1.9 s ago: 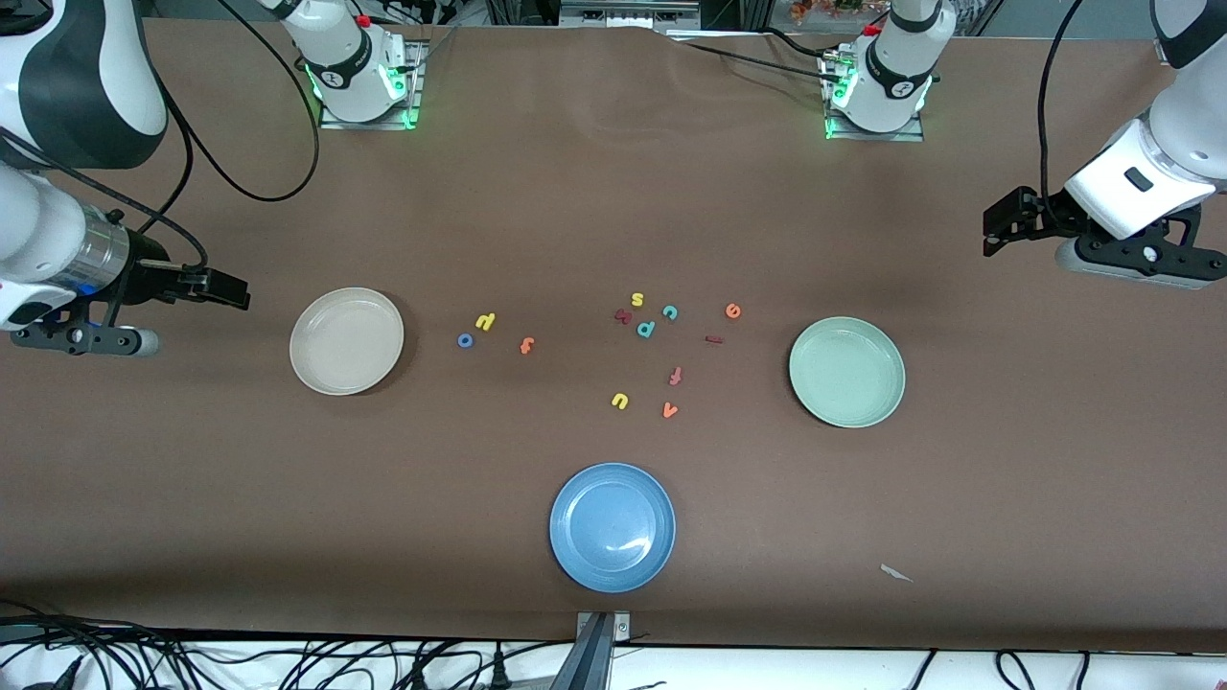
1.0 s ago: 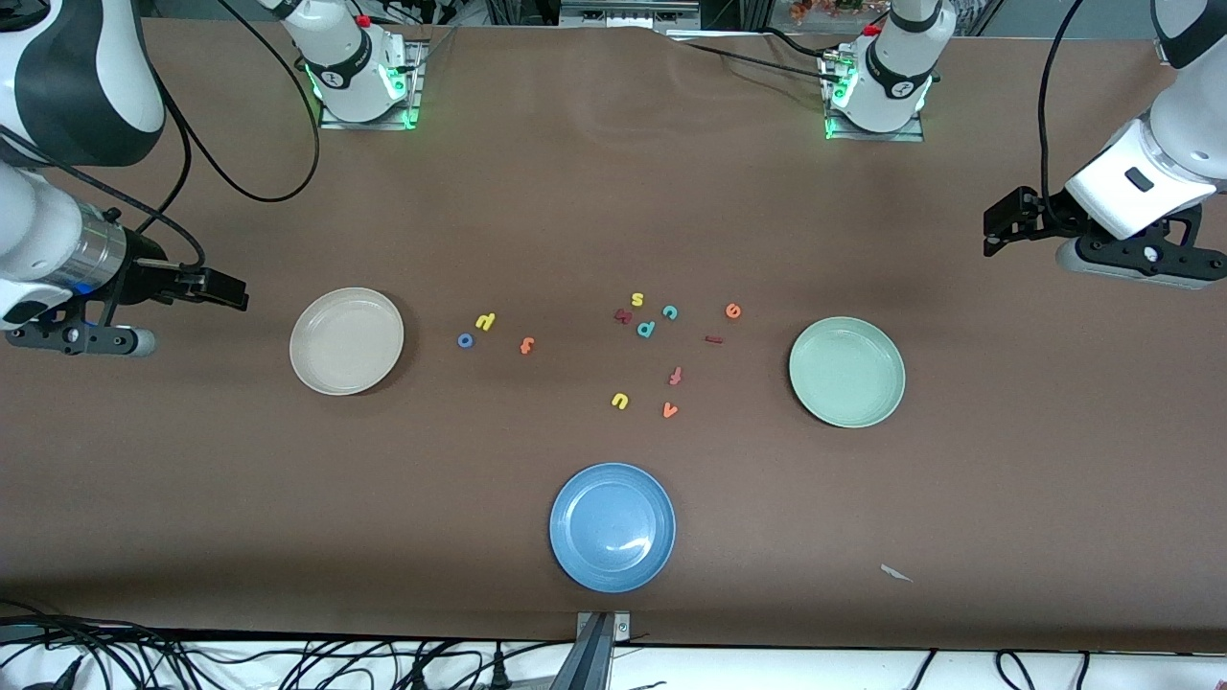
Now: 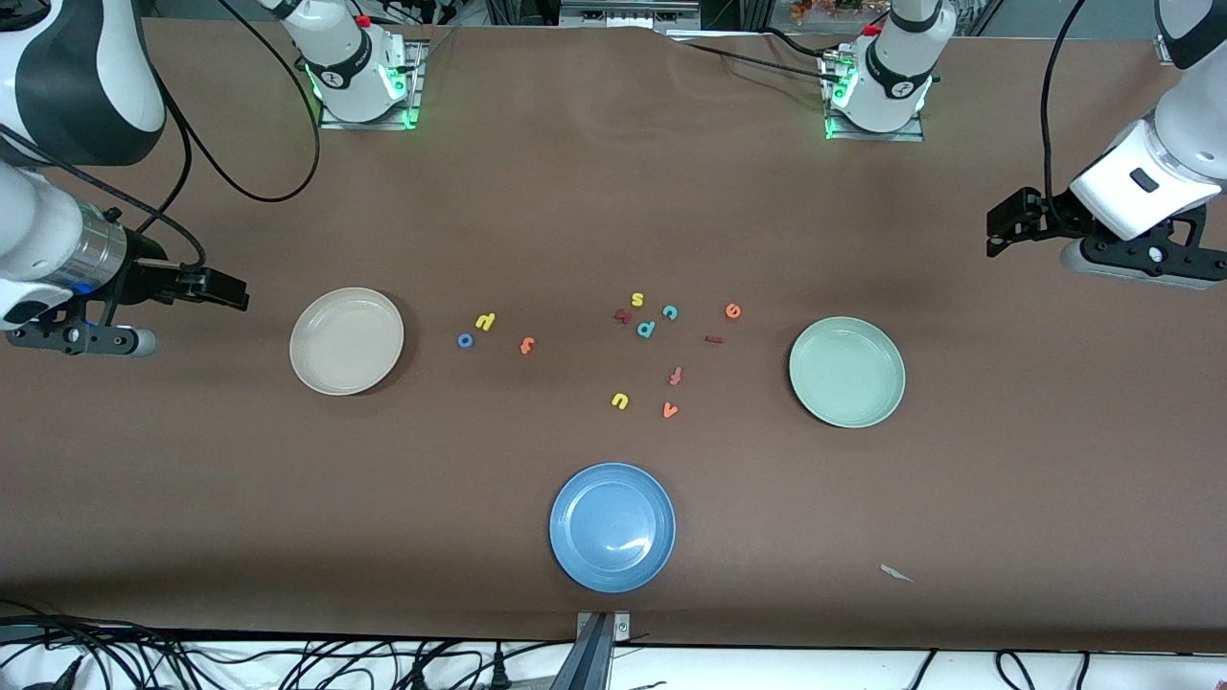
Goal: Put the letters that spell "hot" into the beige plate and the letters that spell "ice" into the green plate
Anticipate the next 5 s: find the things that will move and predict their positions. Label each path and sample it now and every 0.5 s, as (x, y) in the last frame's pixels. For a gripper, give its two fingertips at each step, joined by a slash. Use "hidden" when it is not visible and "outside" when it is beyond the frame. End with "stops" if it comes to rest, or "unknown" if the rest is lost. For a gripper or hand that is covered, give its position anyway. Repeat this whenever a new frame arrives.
robot's left gripper: (992, 249)/(1069, 261) (993, 250)/(1071, 262) (999, 261)/(1076, 273) (1000, 275)/(1076, 286) (1000, 275)/(1076, 286) (994, 274)/(1070, 286) (990, 274)/(1065, 285) (990, 274)/(1065, 285) (992, 274)/(1067, 285) (992, 274)/(1067, 285) (891, 273)/(959, 297)
robot's right gripper: (178, 299)/(245, 304) (178, 299)/(245, 304) (178, 299)/(245, 304) (178, 299)/(245, 304) (179, 299)/(245, 304) (179, 299)/(245, 304) (179, 299)/(245, 304) (179, 298)/(246, 304) (180, 298)/(247, 304) (186, 298)/(253, 303) (213, 296)/(277, 310)

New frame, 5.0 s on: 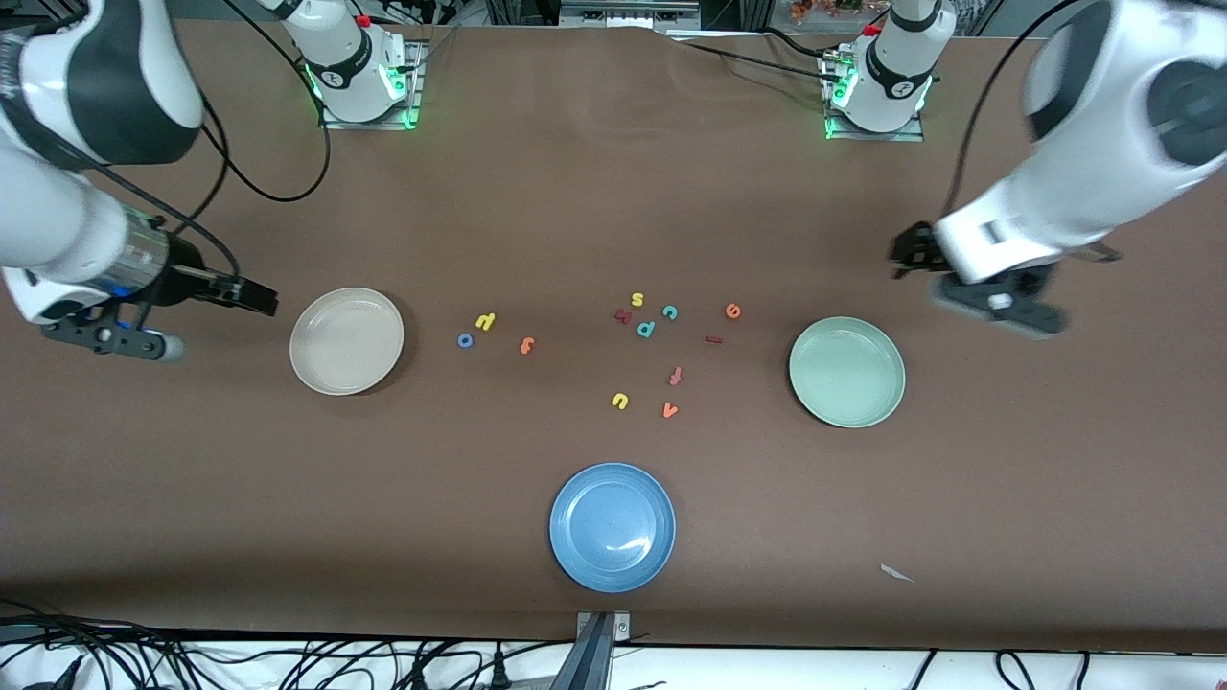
robot's left gripper: (899, 273)/(967, 296) (754, 292)/(806, 325) (715, 293)/(747, 339) (707, 304)/(726, 353) (706, 308)/(718, 356) (710, 316)/(715, 354) (708, 327)/(710, 344) (713, 336)/(714, 344) (746, 355)/(747, 360) (834, 370)/(836, 375) (827, 357)/(834, 384)
robot's right gripper: (210, 295)/(274, 309) (323, 308)/(378, 333) (410, 329)/(453, 357) (437, 319)/(473, 346) (446, 322)/(477, 345) (454, 327)/(476, 344) (456, 329)/(476, 343) (462, 332)/(477, 343) (465, 334)/(476, 342) (456, 331)/(467, 339) (355, 329)/(369, 335)

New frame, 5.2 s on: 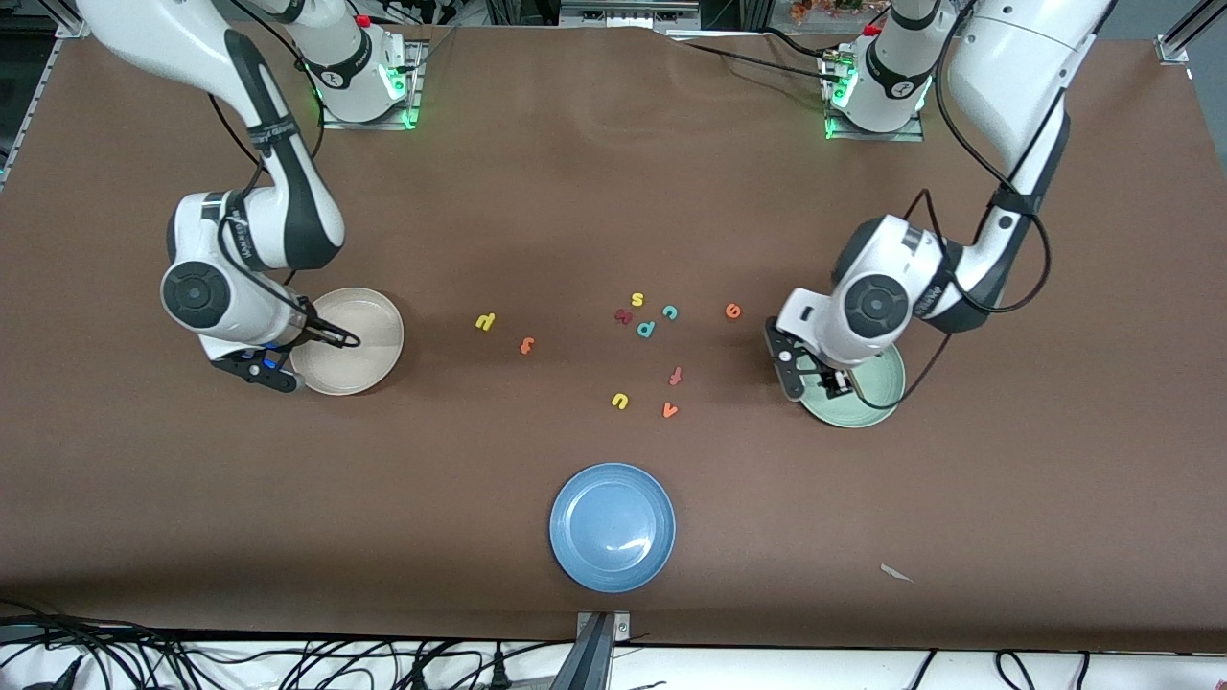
robot's left gripper: (809, 342)/(823, 381) (744, 301)/(775, 342) (719, 286)/(750, 320) (719, 288)/(746, 321) (725, 299)/(745, 321) (731, 312)/(741, 323) (736, 326)/(746, 336) (818, 353)/(828, 365) (815, 345)/(835, 369) (762, 321)/(793, 363) (677, 282)/(715, 316)
robot's right gripper: (322, 329)/(336, 335) (305, 332)/(328, 339) (357, 320)/(405, 336) (445, 320)/(489, 339) (468, 317)/(506, 334) (474, 320)/(499, 332) (475, 320)/(498, 330) (482, 323)/(494, 329) (425, 316)/(438, 322) (323, 330)/(337, 334) (318, 328)/(361, 339)

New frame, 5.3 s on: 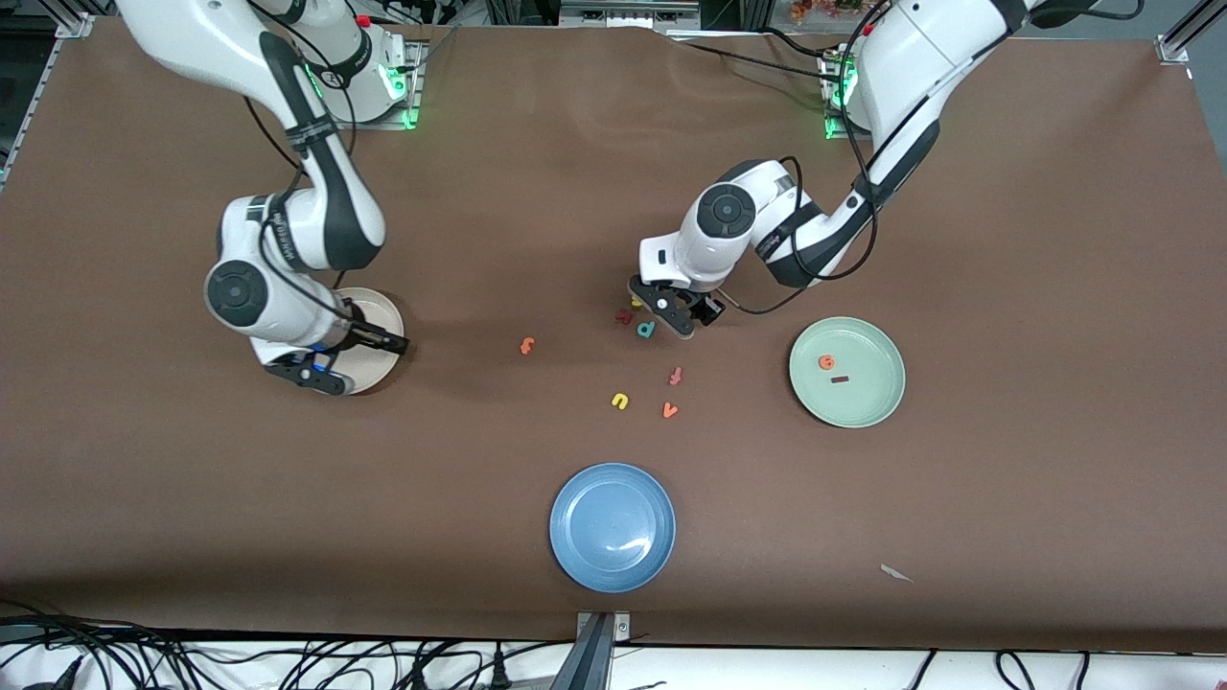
robot's left gripper: (662, 290)/(691, 316) (661, 292)/(685, 313) (663, 303)/(686, 323) (666, 308)/(681, 322) (672, 321)/(683, 330) (729, 355)/(740, 364) (823, 389)/(833, 401) (809, 376)/(818, 389) (806, 364)/(835, 404) (830, 349)/(872, 394) (817, 319)/(874, 356)
robot's right gripper: (354, 329)/(401, 345) (447, 337)/(490, 361) (496, 345)/(537, 365) (506, 343)/(540, 359) (512, 344)/(539, 357) (518, 342)/(541, 353) (525, 346)/(533, 350) (474, 339)/(483, 344) (372, 342)/(382, 345) (350, 332)/(359, 335) (342, 330)/(370, 337)

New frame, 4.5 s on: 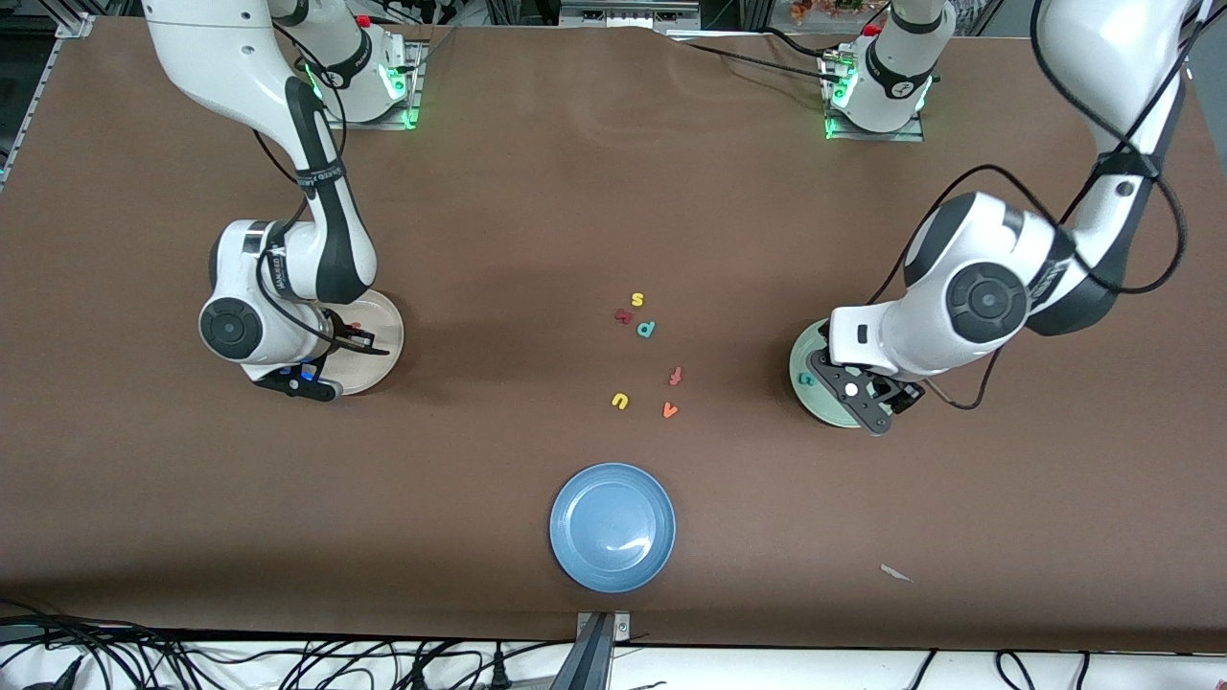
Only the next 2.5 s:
robot's left gripper: (830, 348)/(873, 393) (821, 314)/(878, 351) (926, 284)/(1001, 308) (969, 275)/(1045, 292) (976, 250)/(1053, 265) (983, 243)/(1062, 258)
robot's right gripper: (350, 332)/(360, 335) (340, 331)/(371, 338) (258, 322)/(312, 337) (181, 302)/(246, 318) (150, 305)/(220, 319) (137, 323)/(206, 334)

